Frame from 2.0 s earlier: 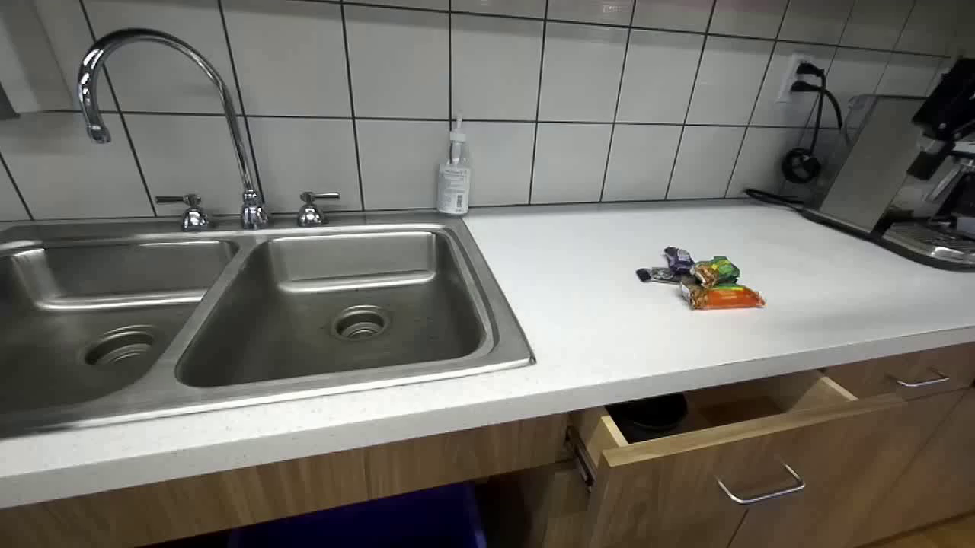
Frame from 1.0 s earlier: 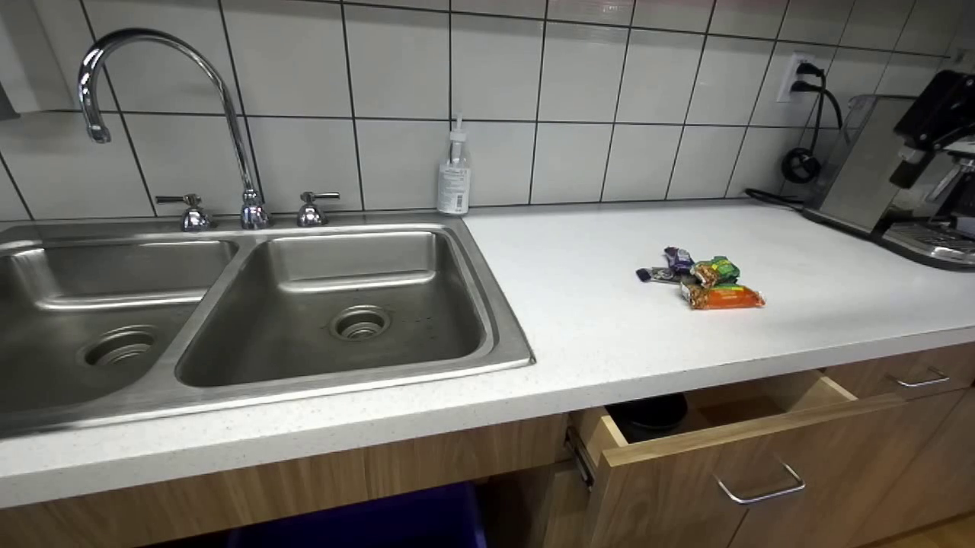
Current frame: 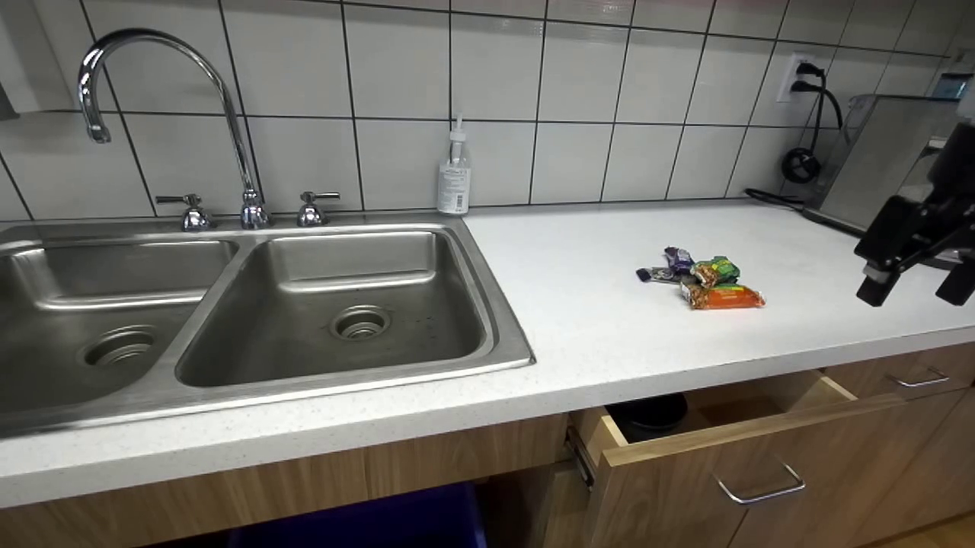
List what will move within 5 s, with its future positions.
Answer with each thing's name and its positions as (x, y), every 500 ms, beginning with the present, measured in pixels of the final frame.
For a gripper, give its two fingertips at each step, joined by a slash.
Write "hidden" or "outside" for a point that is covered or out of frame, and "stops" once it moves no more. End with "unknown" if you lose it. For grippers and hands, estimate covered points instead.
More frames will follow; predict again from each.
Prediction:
gripper: (942, 298)/(872, 302) (912, 308)/(847, 316) (886, 333)/(824, 341) (872, 361)/(813, 372) (856, 373)/(798, 384) (832, 374)/(775, 385) (812, 382)/(757, 393) (812, 399)/(758, 411) (812, 404)/(758, 417) (812, 406)/(758, 420) (823, 418)/(768, 432)

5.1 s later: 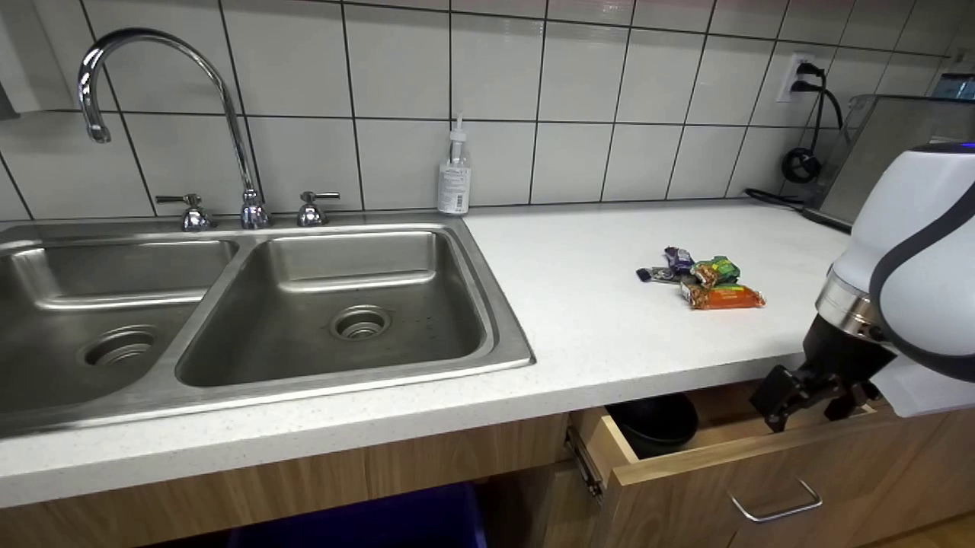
wooden drawer: (746, 454) (758, 461) (764, 465) (767, 467) (770, 469) (773, 471) (778, 474) (782, 477) stops
black bowl: (652, 417) (669, 437) (676, 447) (682, 454) (686, 459) (691, 466) (698, 475) (706, 484) stops
gripper: (826, 421)/(771, 435) (856, 450)/(798, 466) (870, 466)/(809, 482) (882, 478)/(820, 495) (888, 485)/(827, 503) (894, 490)/(835, 511) (906, 501)/(846, 523) (925, 517)/(864, 541) (935, 525)/outside (924, 508)/(854, 522) (886, 449)/(815, 455)

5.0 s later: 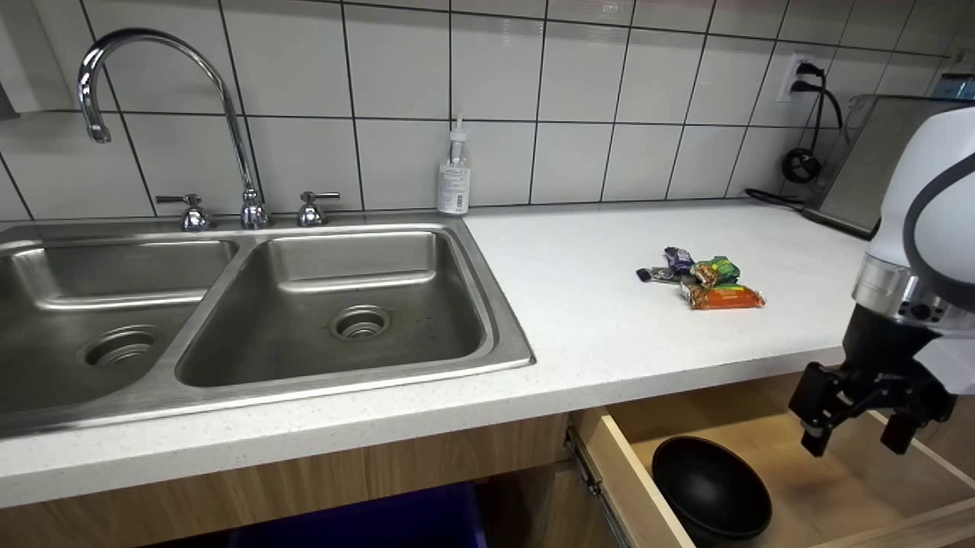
gripper: (886, 449)/(815, 455) (868, 379)/(795, 375) (851, 318)/(779, 307) (819, 264)/(751, 248) (782, 247)/(720, 229) (761, 256)/(702, 239) (749, 268)/(692, 250) (740, 275)/(684, 257) (719, 276)/(689, 266) (716, 273)/(693, 266) (718, 260)/(696, 253)

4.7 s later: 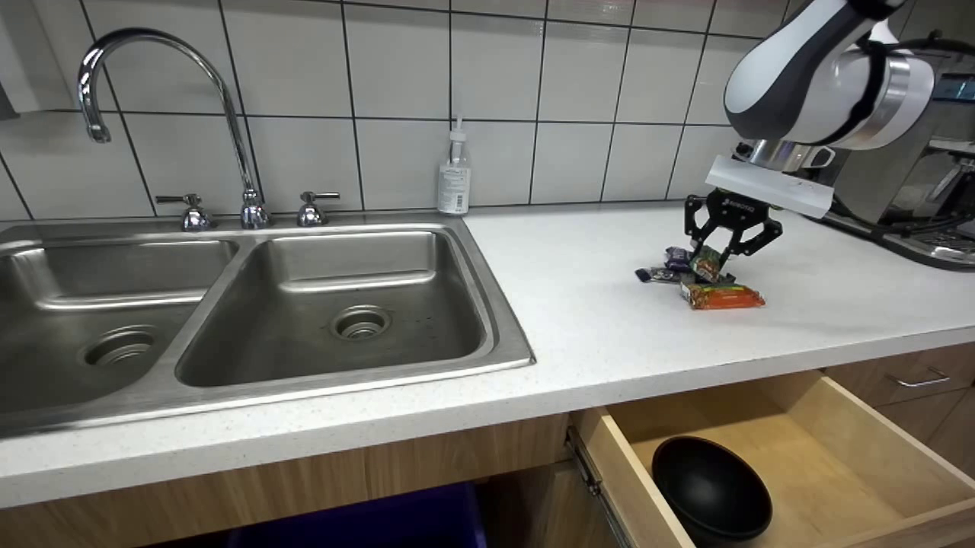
green snack bar: (707, 262) (718, 256) (746, 272) (788, 302) (812, 331) (836, 359) (857, 387) (861, 408) (864, 426) (849, 456) (823, 498)
gripper: (716, 269)/(693, 261) (727, 260)/(704, 252) (757, 276)/(731, 267) (798, 308)/(768, 299) (841, 348)/(807, 340) (867, 377)/(831, 369) (869, 390)/(833, 382) (873, 409)/(836, 402) (878, 428)/(841, 420) (888, 435)/(827, 422) (896, 421)/(805, 401)

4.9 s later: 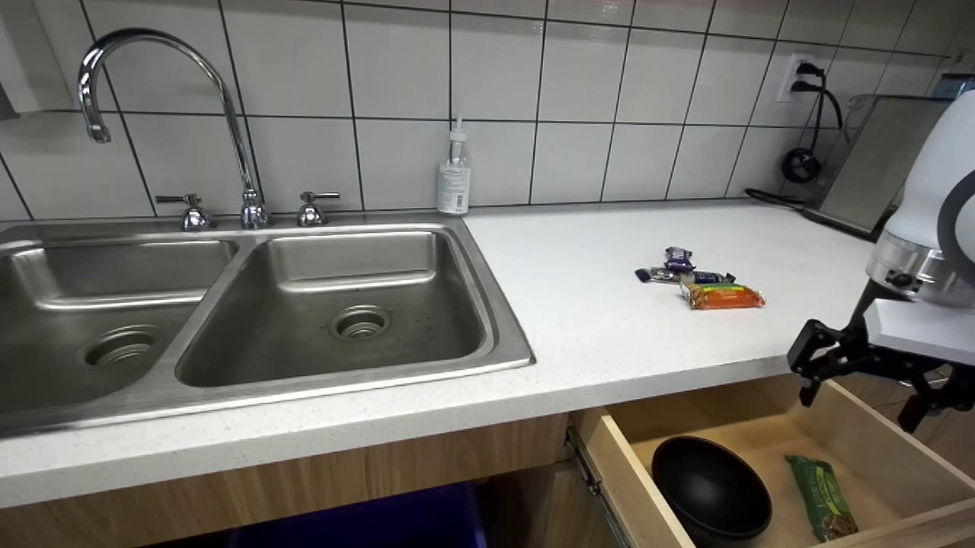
gripper: (898, 424)/(807, 404) (878, 388)/(791, 366) (859, 347)/(777, 324) (835, 300)/(759, 278) (807, 263)/(737, 243) (778, 246)/(714, 229) (752, 237)/(693, 222) (732, 239)/(677, 226) (714, 247)/(661, 235) (702, 255)/(651, 244) (697, 262)/(648, 252)

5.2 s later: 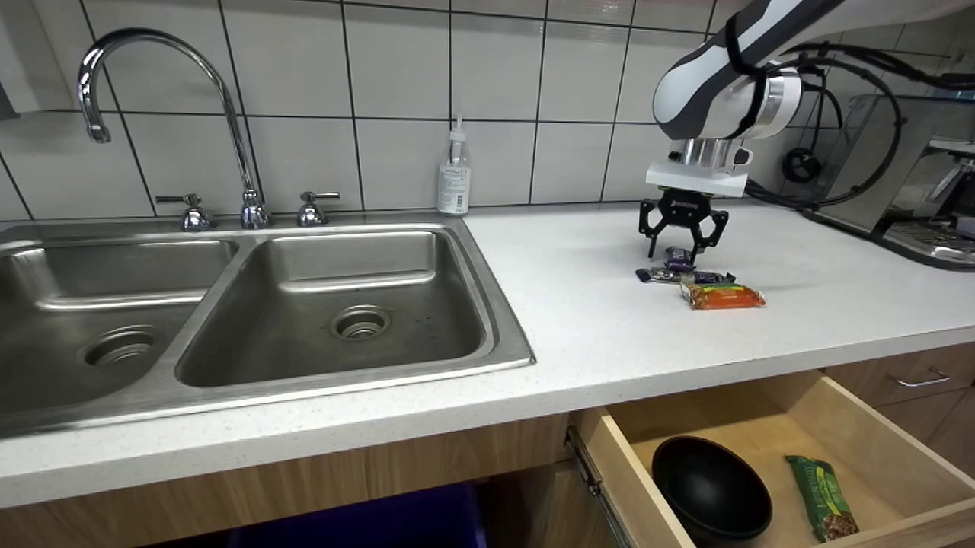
purple snack bar: (678, 259) (671, 257) (672, 247) (684, 241) (709, 258) (741, 282) (778, 310) (813, 342) (843, 370) (862, 391) (867, 403)
gripper: (690, 265)/(652, 257) (676, 263)/(665, 260) (676, 253)/(667, 251) (687, 245)/(677, 243) (709, 262)/(699, 259) (743, 287)/(732, 284) (777, 313)/(764, 310) (812, 345)/(797, 341) (846, 379)/(830, 374) (861, 390)/(845, 385) (870, 416)/(853, 410)

